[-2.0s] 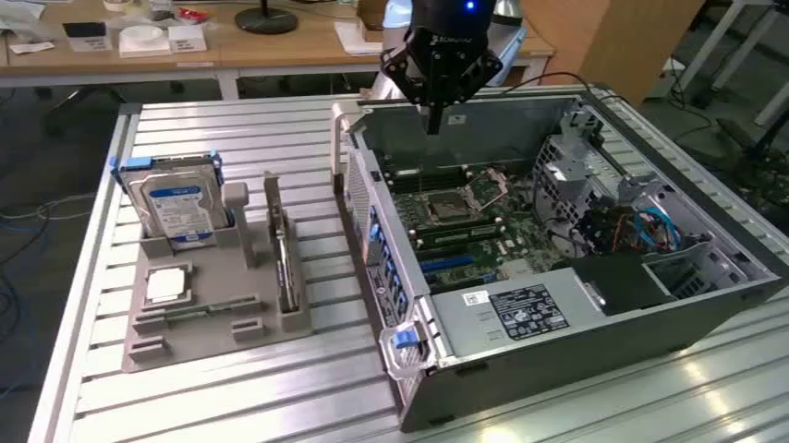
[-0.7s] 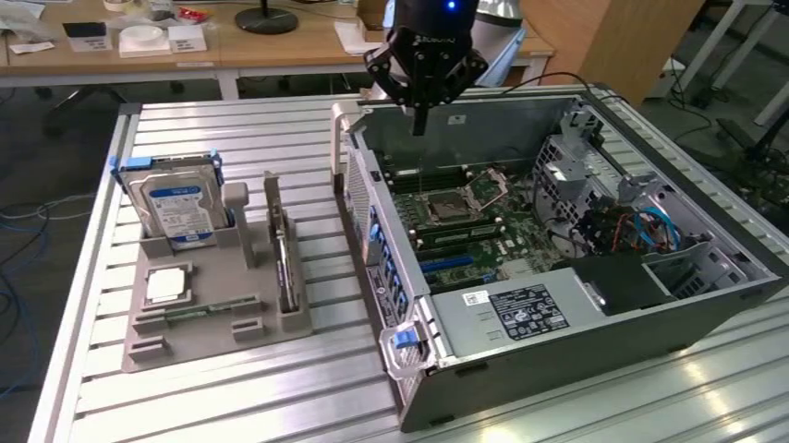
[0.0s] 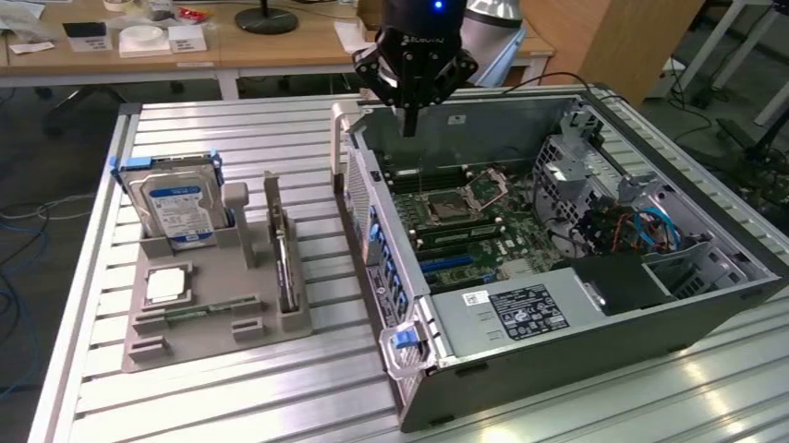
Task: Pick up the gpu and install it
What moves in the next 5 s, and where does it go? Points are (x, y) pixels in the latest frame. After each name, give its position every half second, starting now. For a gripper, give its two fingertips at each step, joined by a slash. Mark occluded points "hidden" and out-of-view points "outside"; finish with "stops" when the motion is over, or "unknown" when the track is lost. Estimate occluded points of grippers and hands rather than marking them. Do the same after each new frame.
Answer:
gripper: (407, 132)/(406, 132) (400, 132)/(399, 132) (393, 133)/(393, 133) (387, 133)/(386, 134) (380, 134)/(380, 134) (374, 135)/(373, 135) (367, 135)/(367, 135) (361, 136)/(360, 136) (355, 136)/(354, 136) (348, 137)/(348, 137) (342, 137)/(341, 137)

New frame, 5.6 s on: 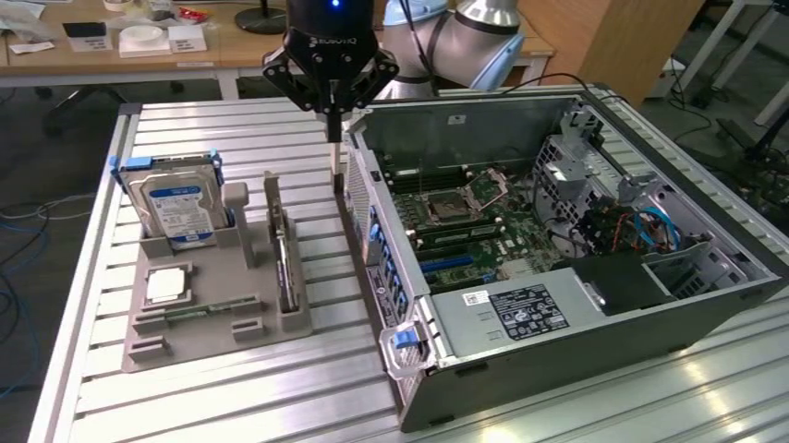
gripper: (334, 138)/(333, 138) (328, 138)/(327, 138) (321, 139)/(321, 139) (315, 140)/(314, 140) (308, 140)/(307, 140) (301, 141)/(300, 141) (294, 141)/(293, 141) (286, 142)/(286, 142) (278, 143)/(278, 143) (269, 143)/(269, 143) (259, 144)/(259, 144)

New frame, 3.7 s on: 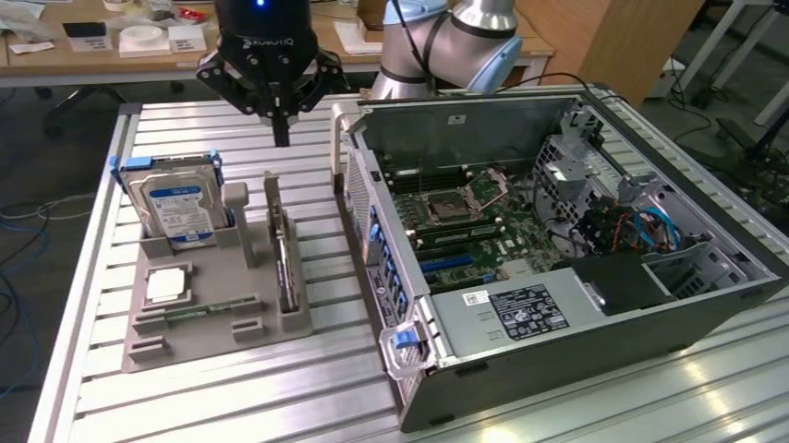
gripper: (283, 142)/(283, 142) (275, 143)/(274, 143) (265, 144)/(265, 144) (258, 144)/(257, 144) (258, 144)/(257, 144) (258, 144)/(257, 144) (258, 144)/(257, 144) (267, 144)/(248, 145) (277, 142)/(237, 144) (284, 140)/(229, 143) (284, 142)/(229, 146)

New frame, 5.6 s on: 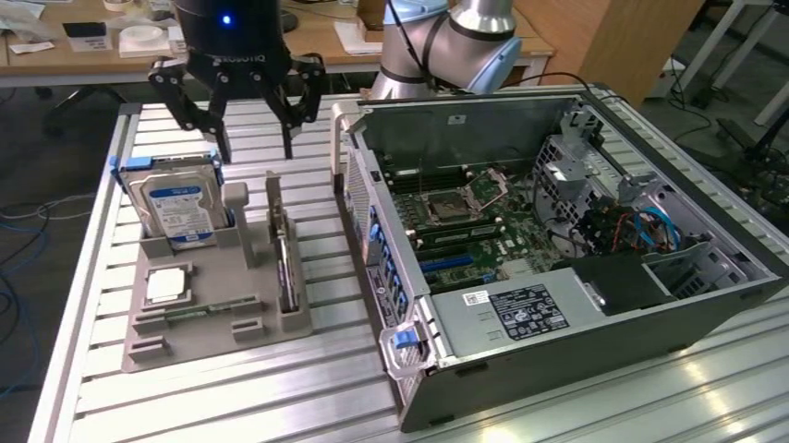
gripper: (285, 152)/(229, 156) (286, 162)/(231, 166) (287, 169)/(232, 174) (288, 176)/(234, 180) (288, 182)/(235, 187) (289, 191)/(237, 196) (289, 198)/(238, 204) (291, 204)/(240, 210) (292, 210)/(241, 217) (293, 217)/(243, 224) (295, 223)/(245, 230)

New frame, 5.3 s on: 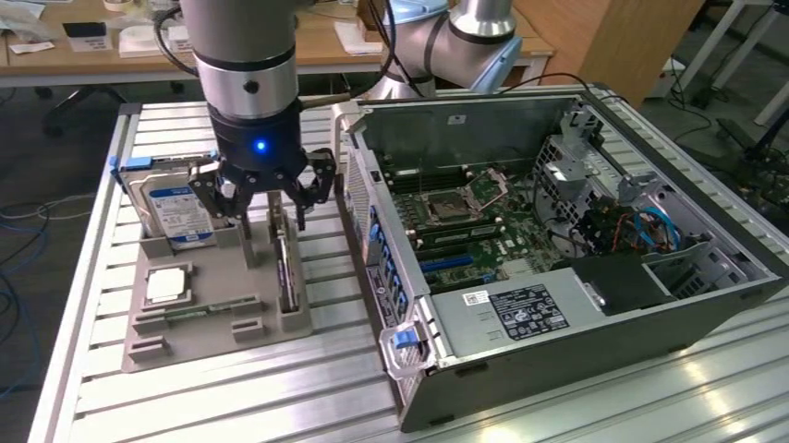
gripper: (297, 226)/(249, 233) (299, 231)/(251, 238) (299, 236)/(252, 243) (300, 241)/(253, 248) (300, 245)/(254, 252) (300, 249)/(255, 256) (300, 251)/(256, 257) (301, 255)/(257, 261) (301, 260)/(258, 266) stops

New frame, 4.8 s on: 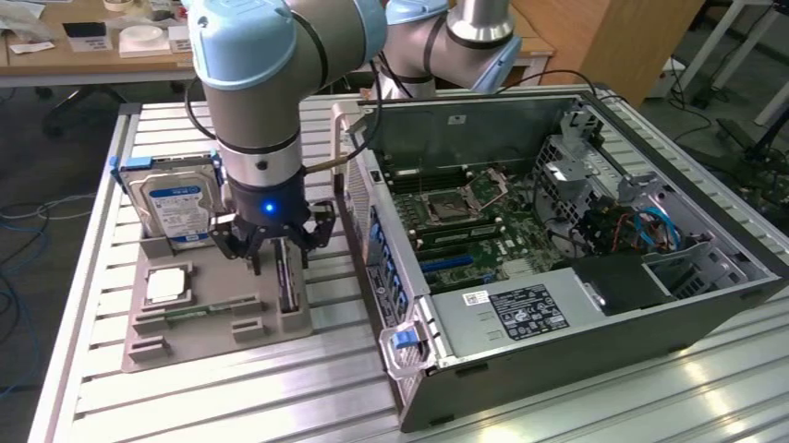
gripper: (302, 265)/(259, 270) (302, 265)/(259, 271) (302, 268)/(259, 274) (302, 268)/(259, 274) (297, 270)/(265, 275) (296, 271)/(268, 275) (295, 272)/(270, 276) stops

